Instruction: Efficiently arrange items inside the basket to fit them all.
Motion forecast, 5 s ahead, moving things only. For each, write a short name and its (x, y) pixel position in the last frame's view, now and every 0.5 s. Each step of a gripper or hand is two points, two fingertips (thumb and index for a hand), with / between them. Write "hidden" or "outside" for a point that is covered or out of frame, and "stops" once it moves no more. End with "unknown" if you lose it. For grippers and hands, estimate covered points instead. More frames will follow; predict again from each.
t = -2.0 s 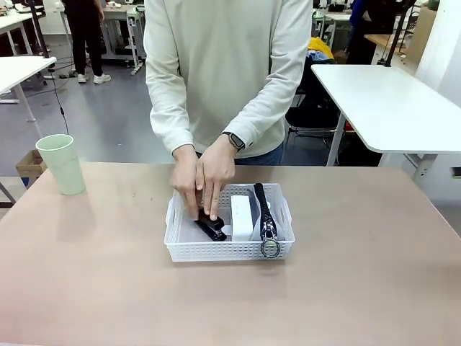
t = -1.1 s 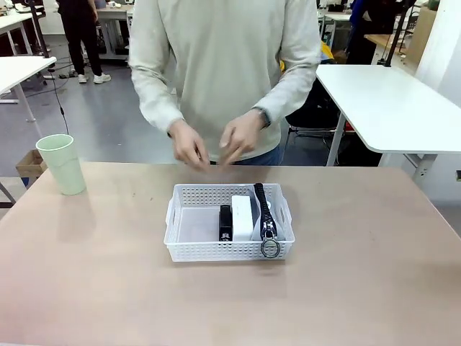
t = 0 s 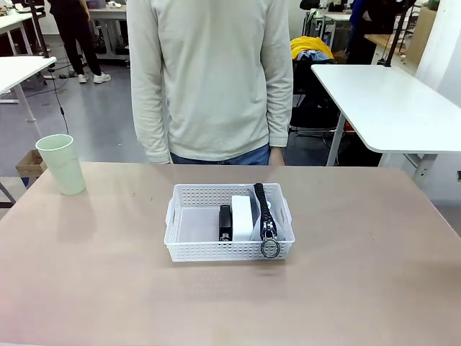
hand on the left: (174, 178)/(169, 190) (176, 178)/(173, 190) (188, 176)/(185, 187) (199, 175)/(195, 186) stops
hand on the right: (269, 168)/(272, 180) (269, 170)/(272, 182) (272, 172)/(275, 184) (280, 173)/(283, 184) stops
robot's left gripper: outside outside outside outside (29, 212)/(25, 188) (40, 215)/(30, 195) (43, 213)/(33, 194) (58, 206)/(50, 190) (65, 196)/(55, 183) (73, 191)/(64, 176) (76, 184)/(67, 169)

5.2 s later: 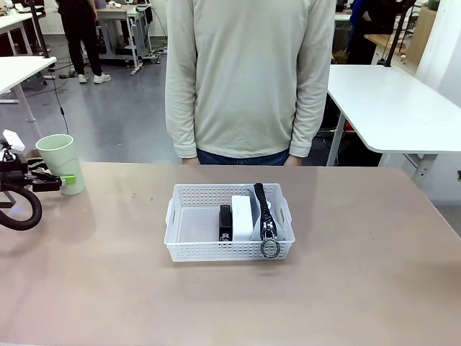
light green cup: (62, 164) (62, 164) (62, 165) (58, 165) (33, 185) (4, 209) (10, 195) (108, 179) (172, 190) (187, 194) (202, 194)
robot's left gripper: (75, 180)/(66, 165) (74, 171)/(64, 156) (74, 166)/(68, 157) (73, 167)/(67, 157) (42, 173)/(47, 164) outside outside/(2, 182) (126, 179)/(136, 157) (182, 190)/(183, 176) (190, 193)/(182, 186) (224, 186)/(202, 192)

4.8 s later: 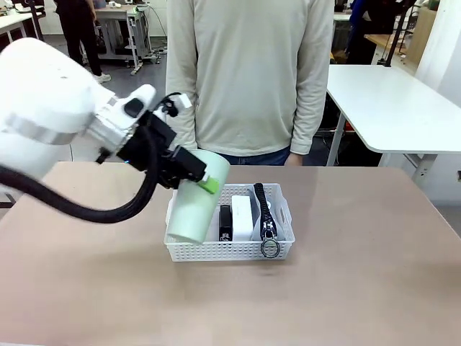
light green cup: (199, 196) (206, 191) (201, 204) (198, 214) (201, 217) (203, 217) (203, 217) (200, 217) (195, 216) stops
robot's left gripper: (213, 191)/(195, 193) (227, 184)/(203, 189) (217, 198)/(191, 202) (217, 211)/(189, 214) (219, 214)/(191, 216) (222, 215)/(191, 217) (220, 212)/(188, 215) (222, 202)/(189, 205) (205, 147)/(184, 165) (56, 142)/(66, 174) outside

